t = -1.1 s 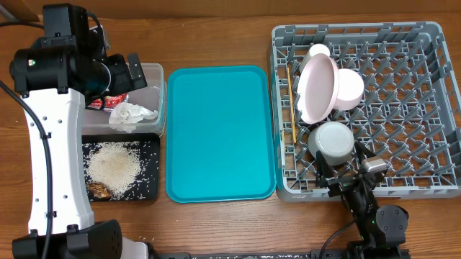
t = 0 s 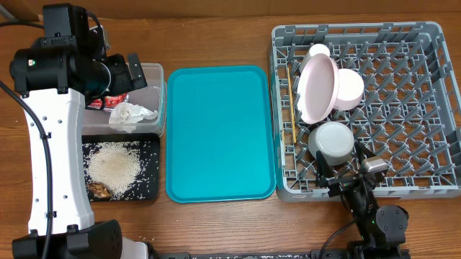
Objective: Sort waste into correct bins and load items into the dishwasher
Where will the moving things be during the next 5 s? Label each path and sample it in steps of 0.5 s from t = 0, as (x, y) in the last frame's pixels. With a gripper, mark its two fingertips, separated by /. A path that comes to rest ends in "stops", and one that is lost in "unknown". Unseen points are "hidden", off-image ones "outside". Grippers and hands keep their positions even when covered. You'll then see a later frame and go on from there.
robot's left gripper: (104, 91)/(143, 76) (80, 98)/(127, 83) (88, 174)/(135, 161) (110, 164)/(146, 152) (110, 148)/(145, 142) (118, 149)/(151, 144) (126, 152)/(163, 151) stops

